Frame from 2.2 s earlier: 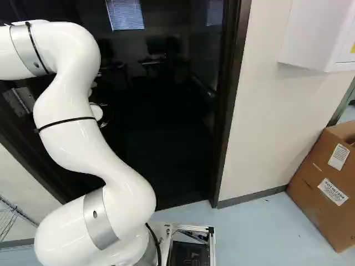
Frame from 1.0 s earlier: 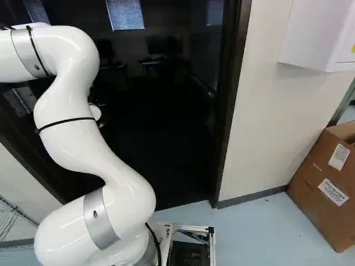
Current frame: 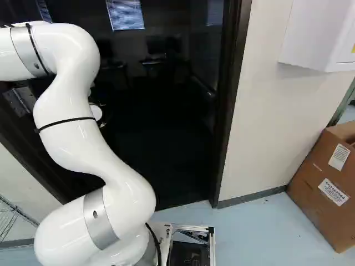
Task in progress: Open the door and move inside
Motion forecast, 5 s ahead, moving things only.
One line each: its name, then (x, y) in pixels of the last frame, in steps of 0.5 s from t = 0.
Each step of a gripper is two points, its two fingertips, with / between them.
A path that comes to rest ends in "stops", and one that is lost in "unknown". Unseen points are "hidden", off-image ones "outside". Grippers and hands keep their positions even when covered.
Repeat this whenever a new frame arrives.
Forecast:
dark brown door: (52, 103) (51, 103) (53, 103) (57, 103) (62, 103) (69, 103) stops
black robot gripper: (90, 96)/(90, 104) (94, 95)/(94, 103) (103, 94)/(103, 102) (110, 94)/(110, 101) (118, 94)/(118, 102) (125, 96)/(125, 103) (133, 97)/(133, 105) (140, 99)/(140, 108) (149, 102)/(149, 110) (158, 105)/(157, 113) (166, 108)/(165, 116)

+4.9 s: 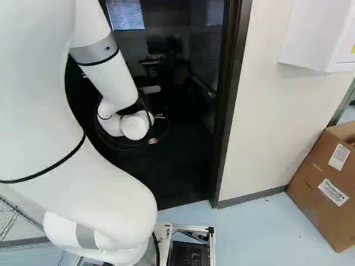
dark brown door: (70, 103) (70, 103) (70, 103) (70, 103) (66, 105) (64, 107) (61, 110) (61, 113) (64, 118) (67, 122) (68, 128)
black robot gripper: (165, 108)/(164, 116) (169, 110)/(168, 118) (173, 112)/(172, 120) (177, 114)/(175, 122) stops

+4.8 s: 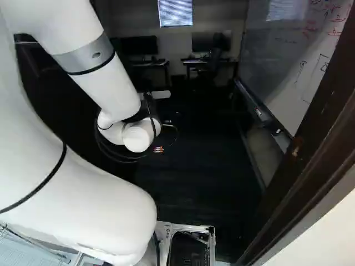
dark brown door: (69, 125) (66, 131) (61, 138) (56, 145) (49, 153) (41, 163) (31, 176) (19, 194) hidden hidden hidden

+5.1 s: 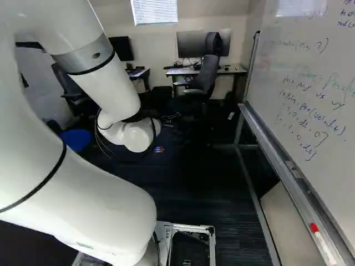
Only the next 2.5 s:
black robot gripper: (177, 114)/(175, 122) (177, 114)/(175, 122) (177, 114)/(175, 122) (177, 114)/(175, 122) (176, 119)/(174, 128) (174, 125)/(172, 134)

